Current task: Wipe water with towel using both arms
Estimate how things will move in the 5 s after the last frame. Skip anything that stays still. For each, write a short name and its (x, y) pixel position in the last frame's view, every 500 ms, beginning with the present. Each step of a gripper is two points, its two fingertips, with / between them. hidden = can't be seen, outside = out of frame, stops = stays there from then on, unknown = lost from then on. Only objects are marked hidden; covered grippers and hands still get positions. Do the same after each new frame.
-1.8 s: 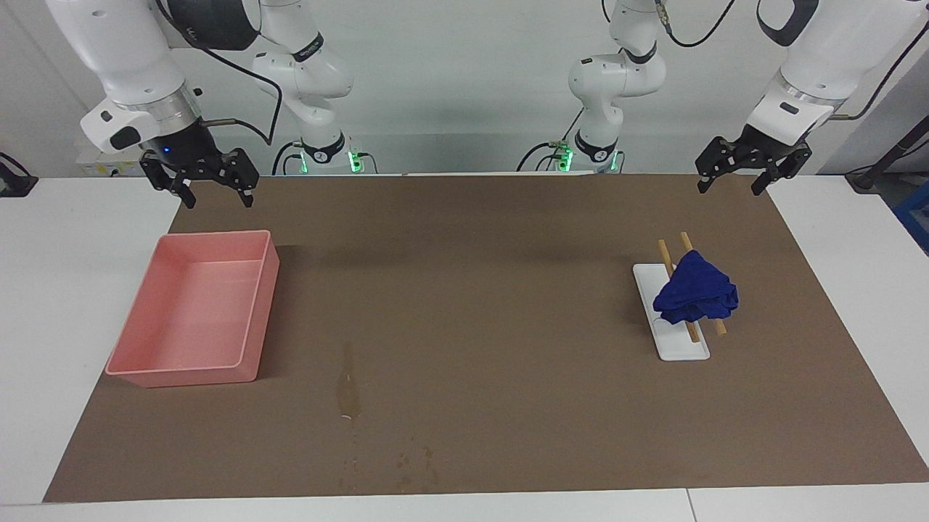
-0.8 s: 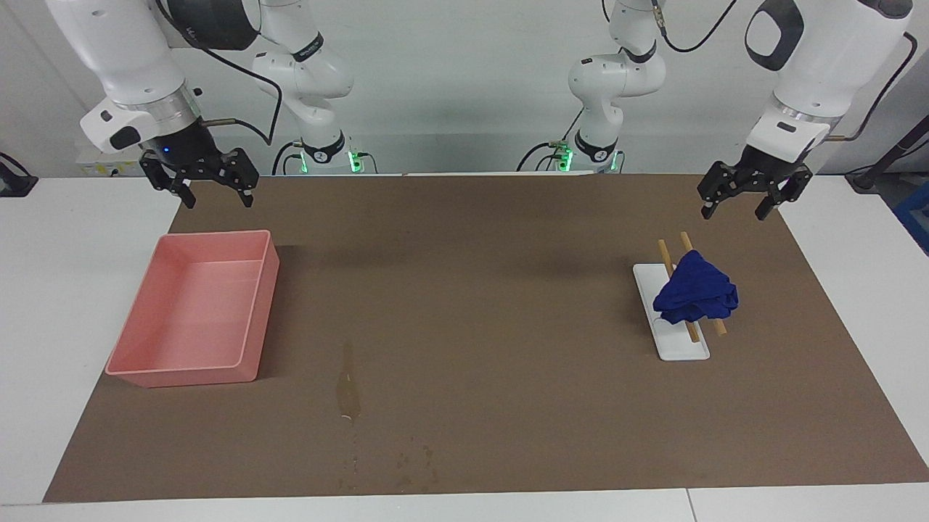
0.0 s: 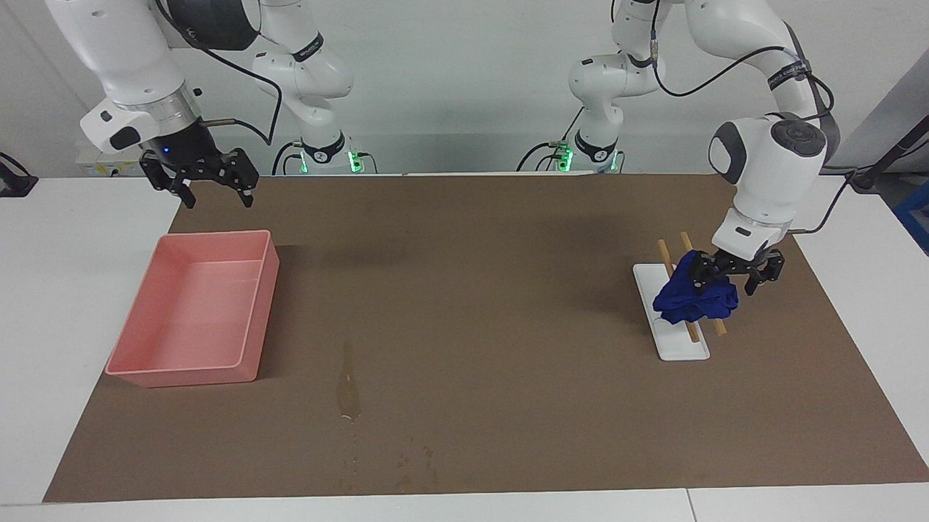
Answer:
blue towel: (695, 290) (695, 291) (694, 291) (695, 285) (665, 284) (606, 278) (511, 266) (435, 248) (401, 232) (395, 228) (392, 223)
robot's left gripper: (703, 295)/(750, 293) (697, 299)/(740, 296) (705, 299)/(726, 298) (708, 291)/(726, 289) (683, 288)/(688, 282) (604, 278)/(602, 268) (512, 270)/(509, 261) (442, 249)/(438, 241) (410, 233)/(406, 228) (405, 228)/(401, 224) (401, 227)/(398, 222)
robot's right gripper: (194, 204)/(247, 203) (194, 204)/(247, 203) (194, 204)/(247, 203) (194, 204)/(247, 203) (194, 204)/(247, 203) (203, 203)/(254, 203) (265, 199)/(301, 207) (322, 211)/(335, 225) (370, 223)/(370, 241) (378, 225)/(377, 246) (385, 223)/(384, 245)

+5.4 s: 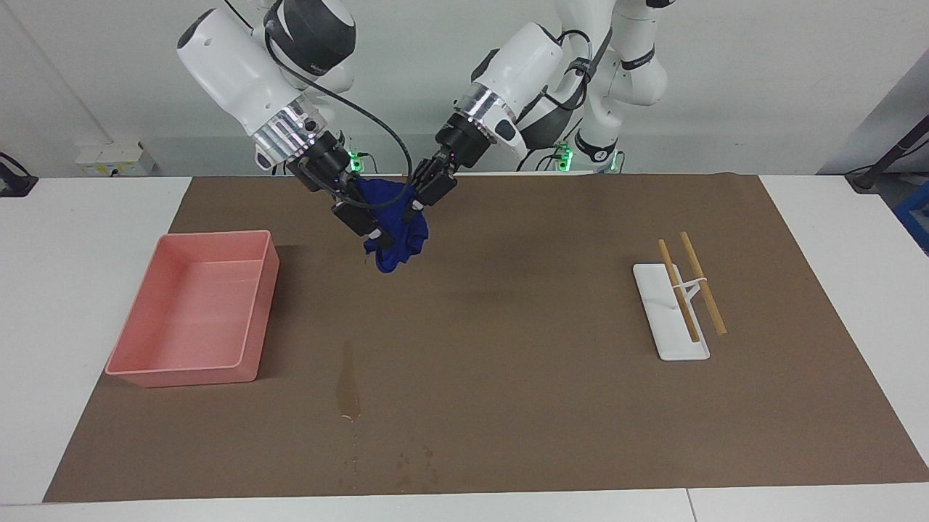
blue towel: (390, 223) (393, 222) (395, 221) (396, 225) (384, 233) (360, 265) (336, 322) (333, 355) (340, 387) (345, 418) (344, 424)
robot's left gripper: (401, 226)/(397, 222) (401, 226)/(398, 221) (402, 226)/(396, 219) (451, 254)/(435, 234) (527, 291)/(513, 268) (590, 297)/(598, 274) (614, 257)/(657, 248) (682, 222)/(729, 220) (699, 212)/(745, 208) (701, 198)/(750, 197) (699, 196)/(749, 196)
robot's right gripper: (389, 230)/(388, 246) (392, 238)/(392, 241) (392, 238)/(392, 241) (398, 235)/(399, 237) (386, 237)/(389, 238) (349, 257)/(354, 258) (330, 311)/(336, 311) (330, 357)/(336, 356) (339, 395)/(344, 395) (342, 416)/(348, 415) (339, 422)/(345, 421)

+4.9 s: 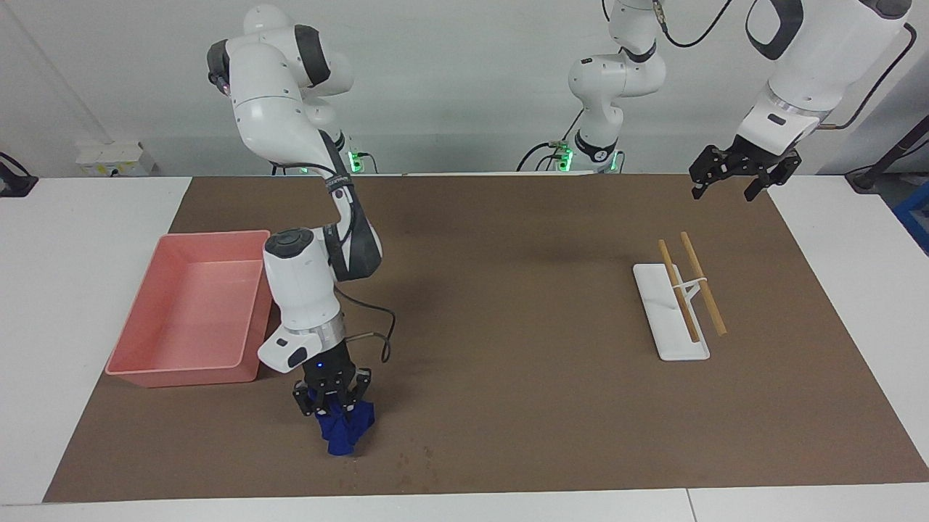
blue towel: (344, 423) (344, 428) (344, 426) (344, 401) (350, 380) (368, 366) (378, 368) (356, 387) (322, 405) (319, 390) (334, 365)
robot's right gripper: (340, 420)/(346, 419) (343, 427)/(349, 426) (344, 423)/(350, 422) (344, 400)/(349, 399) (353, 376)/(357, 376) (375, 365)/(378, 366) (386, 375)/(390, 376) (349, 399)/(354, 399) (306, 413)/(312, 412) (307, 401)/(313, 400) (329, 373)/(334, 373)

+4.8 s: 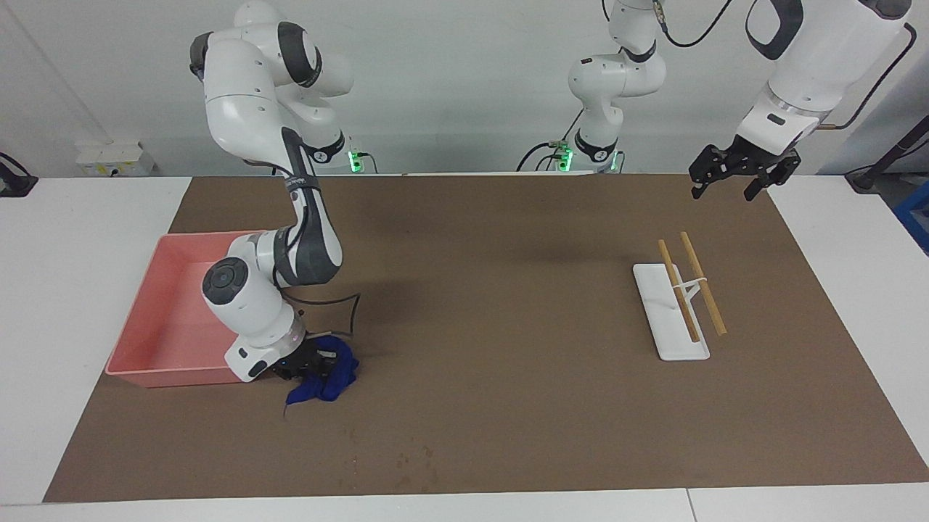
blue towel: (324, 371) (345, 358) (344, 354) (262, 317) (194, 286) (194, 297) (215, 306) (219, 314) stops
robot's right gripper: (317, 382)/(322, 381) (349, 366)/(353, 367) (334, 354)/(339, 354) (257, 310)/(263, 310) (164, 276)/(171, 275) (183, 293)/(189, 292) (189, 291)/(198, 289) (155, 283)/(206, 276) (156, 237)/(215, 231) (170, 227)/(228, 219) (162, 220)/(220, 214)

